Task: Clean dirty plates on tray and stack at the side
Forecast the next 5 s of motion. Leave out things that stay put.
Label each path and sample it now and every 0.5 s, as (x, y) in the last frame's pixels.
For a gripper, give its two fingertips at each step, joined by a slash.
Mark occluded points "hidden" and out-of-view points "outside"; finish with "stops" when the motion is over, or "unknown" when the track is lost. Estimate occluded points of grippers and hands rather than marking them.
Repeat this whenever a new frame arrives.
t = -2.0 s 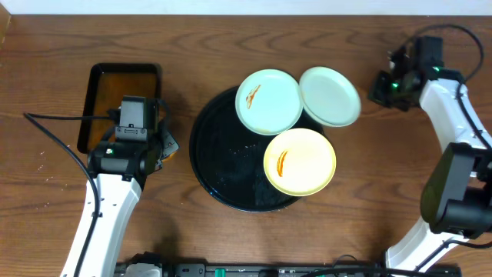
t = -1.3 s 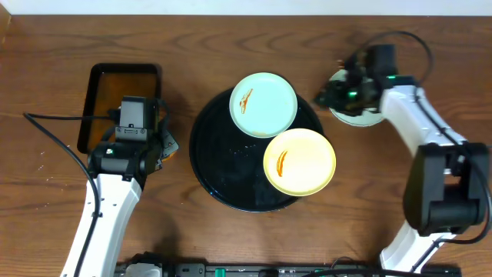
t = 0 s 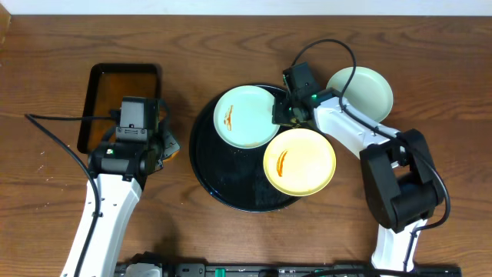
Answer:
pale green plate: (247, 117) (231, 132) (226, 139) stops
orange and green sponge: (165, 146) (185, 140) (214, 136) (219, 136) (221, 137) (228, 140) (224, 144) (216, 144) (210, 142) (204, 139) hidden
robot's left gripper: (159, 142)/(160, 141) (174, 136)/(176, 135) (214, 138)/(215, 137) (216, 135)/(218, 135) (216, 135)/(218, 135) (224, 134)/(225, 134) (226, 145)/(228, 144) (198, 144)/(199, 144) (222, 125)/(223, 125) (204, 136)/(205, 136) (207, 125)/(208, 125)
robot's right gripper: (279, 115)/(279, 115) (256, 133)/(256, 133) (258, 135)/(258, 135) (256, 133)/(261, 132) (257, 133)/(262, 132) (258, 133)/(258, 133) stops

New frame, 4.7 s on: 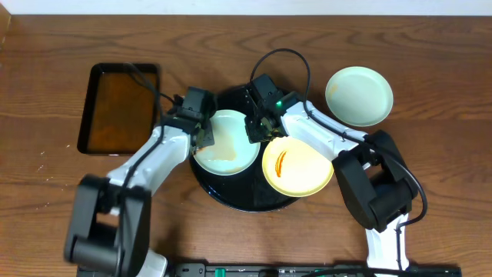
pale green plate: (226, 142) (226, 143) (226, 143) (226, 143) (246, 109) (272, 79) (290, 68) (305, 67) (323, 69) (349, 88) (359, 95)
orange and green sponge: (201, 138) hidden hidden hidden hidden (208, 138) (209, 139) (211, 141) stops
robot's left gripper: (192, 136)/(194, 135) (222, 138)/(224, 137) (197, 152)/(198, 151) (183, 120)/(184, 119) (180, 121)/(182, 121) (196, 131)/(198, 130) (210, 141)/(211, 141) stops
robot's right gripper: (257, 133)/(257, 133) (257, 133)/(257, 133) (257, 133)/(257, 133) (257, 132)/(257, 132) (277, 90)/(277, 90) (309, 58)/(309, 58) (317, 44)/(317, 44) (310, 49)/(310, 49) (384, 55)/(384, 55) (388, 81)/(408, 86) (344, 114)/(361, 120)

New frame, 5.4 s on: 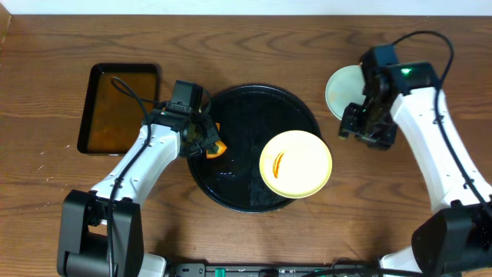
yellow plate: (296, 165) (296, 165) (289, 165) (279, 165) (270, 157) (260, 149) (252, 143) (251, 143) (251, 143) (249, 142) (246, 139)
orange and green sponge: (213, 142) (213, 142) (213, 142) (213, 141) (215, 136) (217, 132) (221, 129) (228, 131) (235, 133) (249, 137) (240, 138)
robot's left gripper: (210, 140)/(211, 139) (210, 140)/(211, 139) (210, 140)/(212, 139) (210, 140)/(212, 139) (211, 137)/(212, 137) (213, 122)/(214, 122) (217, 128)/(218, 128) (217, 130)/(218, 129) (230, 131)/(231, 131) (250, 139)/(251, 138) (244, 143)/(245, 142)
robot's right gripper: (343, 139)/(367, 146) (315, 170)/(339, 176) (314, 184)/(333, 190) (310, 173)/(310, 173) (293, 155)/(293, 155) (282, 148)/(286, 149) (277, 126)/(285, 124) (276, 135)/(282, 132) (280, 136)/(280, 136) stops

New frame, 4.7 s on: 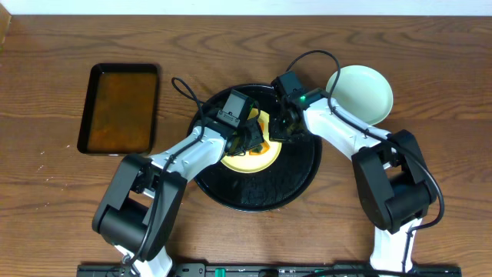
orange and green sponge: (256, 138) (230, 138) (238, 133) (237, 131) (224, 137) (238, 140) (220, 135) (232, 122) (220, 125) (198, 123) (171, 122)
robot's left gripper: (255, 139)/(257, 139) (225, 141)/(226, 141) (225, 122)/(226, 121) (236, 134)/(237, 133) (206, 126)/(207, 125) (240, 143)/(242, 142) (211, 142)/(212, 141) (233, 123)/(234, 123) (226, 131)/(228, 130) (189, 120)/(190, 120) (158, 118)/(160, 117)

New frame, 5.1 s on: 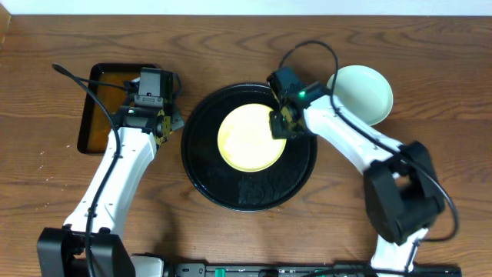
yellow plate: (252, 138) (263, 115) (277, 98) (286, 94) (296, 103) (323, 100) (350, 97) (361, 95) stops
orange and green sponge: (167, 123) (174, 125) (179, 125) (182, 126) (180, 124) (176, 120) (172, 116) (145, 116) (125, 122) (122, 124) (121, 124)
robot's left gripper: (158, 120)/(159, 120) (167, 121)/(168, 121) (176, 122)/(178, 122) (178, 124)/(179, 124) (178, 125)/(179, 124) (178, 125)/(179, 124) (177, 121)/(178, 121) (126, 101)/(128, 100) (112, 118)/(130, 103) (79, 98)/(103, 75) (79, 129)/(104, 105)
robot's right gripper: (285, 127)/(285, 127) (292, 95)/(292, 95) (298, 71)/(298, 71) (294, 81)/(294, 81) (358, 82)/(358, 82) (411, 81)/(412, 81) (358, 90)/(378, 103) (277, 114)/(297, 118) (257, 114)/(286, 113) (287, 109)/(327, 103) (320, 127)/(359, 120)

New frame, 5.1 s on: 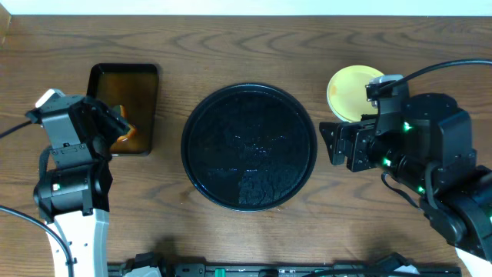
robot's left gripper: (79, 134)/(106, 109) (84, 144)/(112, 120) (84, 144)/(112, 120) (84, 144)/(112, 120) (84, 145)/(112, 120) (84, 145)/(112, 120) (84, 145)/(112, 120) (84, 145)/(112, 120) (84, 145)/(112, 120) (86, 150)/(114, 125) (131, 162)/(160, 148)
robot's right gripper: (322, 126)/(360, 120) (354, 149)/(400, 145) (340, 165)/(388, 162) (340, 178)/(387, 174) (345, 154)/(387, 153) (360, 159)/(402, 156) (361, 155)/(404, 153) (367, 157)/(410, 158) stops

